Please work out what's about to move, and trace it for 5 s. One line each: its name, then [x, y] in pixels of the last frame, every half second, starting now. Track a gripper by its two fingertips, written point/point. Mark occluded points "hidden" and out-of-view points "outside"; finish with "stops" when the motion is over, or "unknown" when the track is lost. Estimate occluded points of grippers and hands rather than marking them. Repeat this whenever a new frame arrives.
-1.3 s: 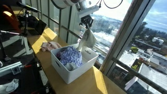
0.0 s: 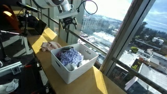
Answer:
pink cloth: [50, 46] [50, 46] [50, 46] [50, 46] [49, 47] [49, 47] [55, 46] [65, 44] [78, 38] [86, 37] [92, 38]
gripper: [76, 29]/[67, 32] [66, 30]/[57, 30] [60, 37]/[53, 37] [59, 43]/[51, 42] [54, 47]/[47, 46] [53, 48]/[48, 48] [56, 49]/[55, 48] [67, 43]/[67, 43] [81, 34]/[81, 34] [91, 34]/[91, 34] [97, 33]/[97, 33]

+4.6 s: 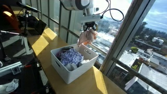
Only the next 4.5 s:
pink cloth: [87, 37] [94, 38] [86, 43] [78, 49] [75, 51] stops
gripper: [91, 34]/[91, 34] [98, 32]/[98, 32] [91, 39]/[91, 39] [78, 49]/[78, 49] [77, 50]/[74, 50] [82, 43]/[74, 44] [83, 38]/[75, 39] stops

